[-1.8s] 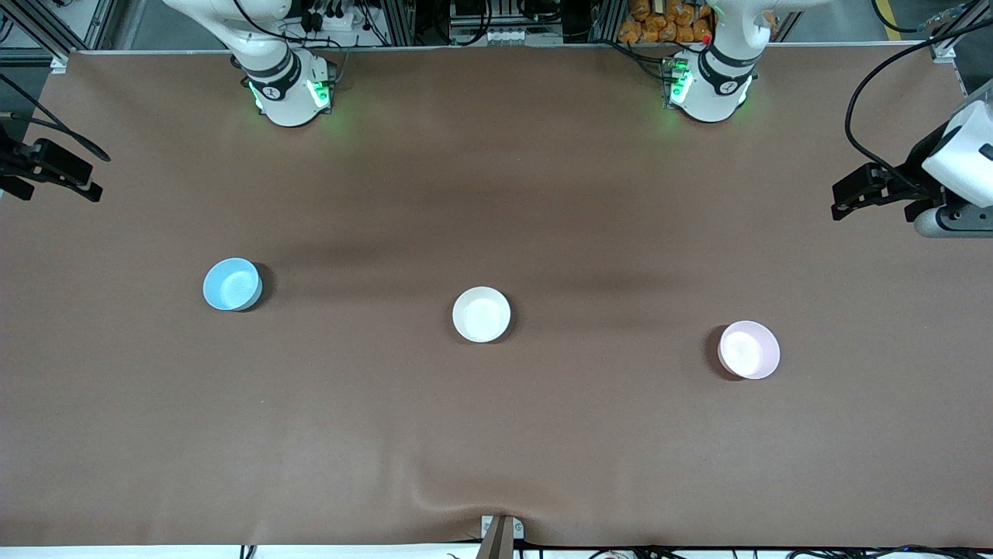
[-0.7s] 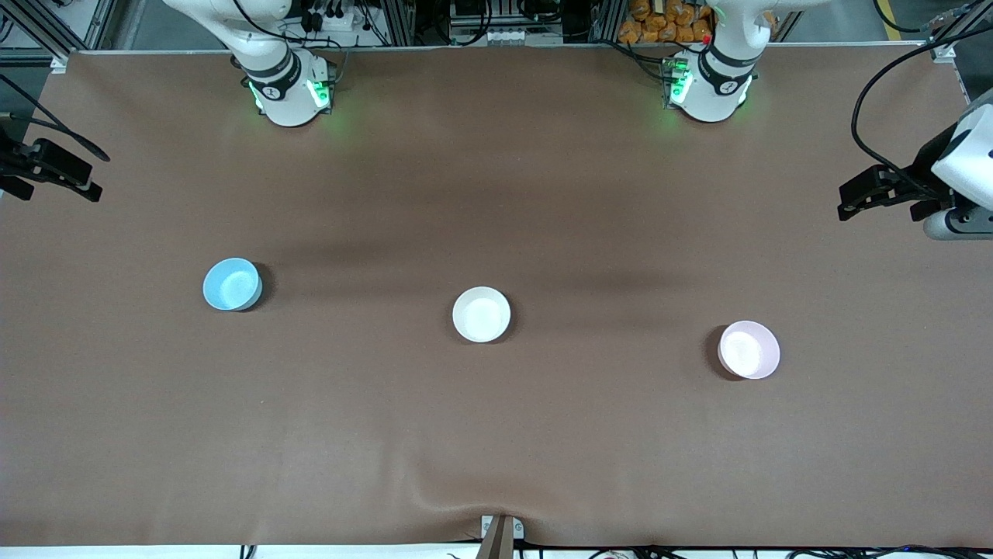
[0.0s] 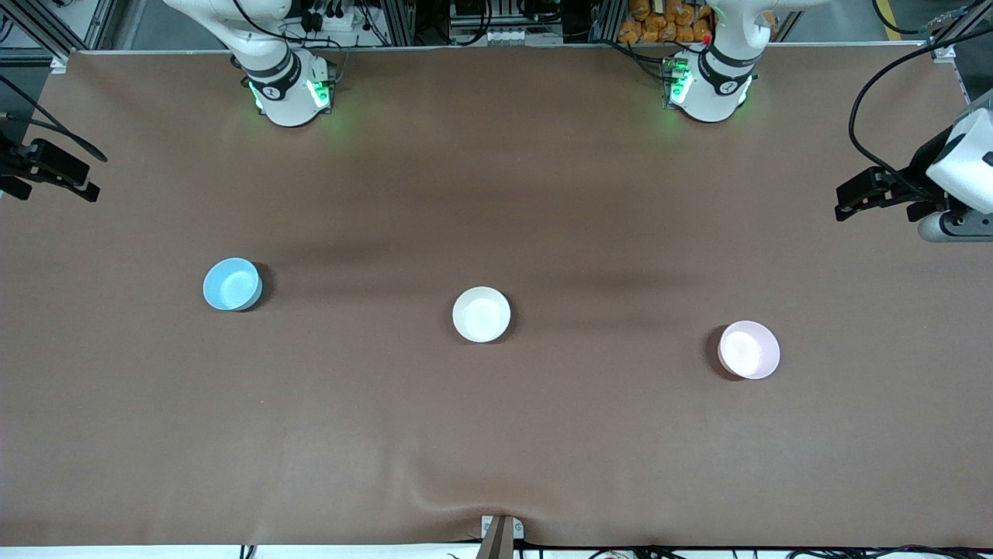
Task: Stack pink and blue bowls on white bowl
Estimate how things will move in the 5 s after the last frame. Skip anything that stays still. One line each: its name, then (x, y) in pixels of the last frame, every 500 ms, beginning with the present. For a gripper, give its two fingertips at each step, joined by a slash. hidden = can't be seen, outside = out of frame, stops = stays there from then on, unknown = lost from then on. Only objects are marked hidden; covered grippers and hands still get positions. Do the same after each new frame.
robot's left gripper: (840, 216)/(905, 215) (838, 216)/(903, 215) (837, 216)/(902, 215) (835, 216)/(899, 216) (827, 223)/(890, 222) (812, 253)/(871, 253) (816, 295)/(869, 291) (791, 338)/(836, 333) (772, 349)/(812, 342) (760, 352)/(788, 346) (762, 350)/(764, 350)

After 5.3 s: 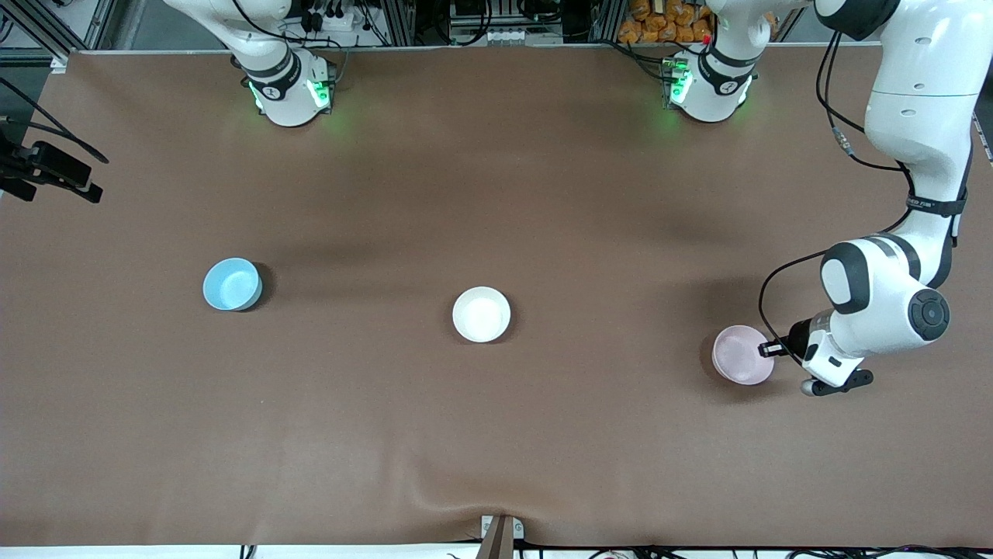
pink bowl: (743, 354) (715, 344) (655, 329) (564, 306) (508, 302) (483, 305) (481, 310) stops
blue bowl: (233, 284) (233, 284) (233, 284) (233, 284) (233, 284) (233, 284) (233, 284) (233, 284) (233, 284) (233, 284) (258, 282)
robot's left gripper: (762, 352)/(763, 351) (737, 344)/(738, 343) (675, 326)/(676, 326) (585, 298)/(586, 297) (531, 296)/(532, 295) (505, 296)/(506, 296) (505, 303)/(506, 303) (490, 314)/(512, 308) (567, 315)/(614, 298) (731, 265)/(788, 251) (826, 226)/(889, 216)
robot's right gripper: (35, 195)/(97, 196) (35, 195)/(96, 196) (34, 195)/(95, 197) (35, 196)/(96, 197) (58, 215)/(114, 217) (44, 247)/(92, 253) (128, 291)/(168, 295) (160, 294)/(198, 298) (186, 286)/(208, 289) (201, 283)/(206, 284) (213, 275)/(214, 275)

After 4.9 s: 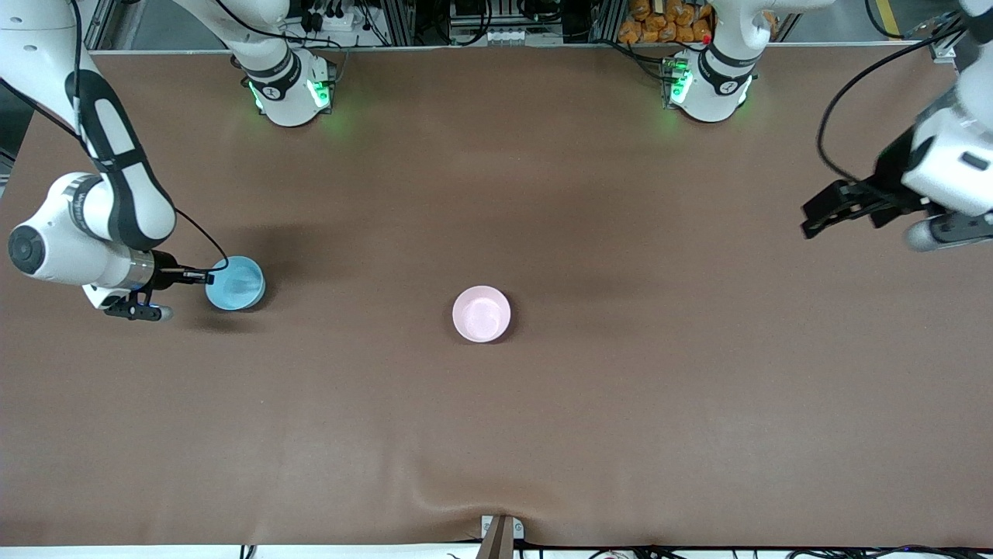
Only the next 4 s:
blue bowl: (236, 283) (322, 279) (415, 275) (457, 296) (476, 301) (479, 308) stops
robot's left gripper: (807, 233)/(869, 223) (828, 199)/(892, 190) (828, 190)/(894, 180) (830, 191)/(894, 183) (827, 191)/(891, 185) (814, 192)/(877, 190) (815, 196)/(877, 194) (821, 195)/(884, 193) (822, 195)/(886, 193)
robot's right gripper: (208, 278)/(209, 278) (257, 274)/(258, 274) (392, 262)/(392, 262) (436, 281)/(437, 282) (455, 285)/(456, 285) (455, 291)/(458, 293) (441, 286)/(467, 308) (326, 319)/(363, 341) (179, 317)/(225, 317)

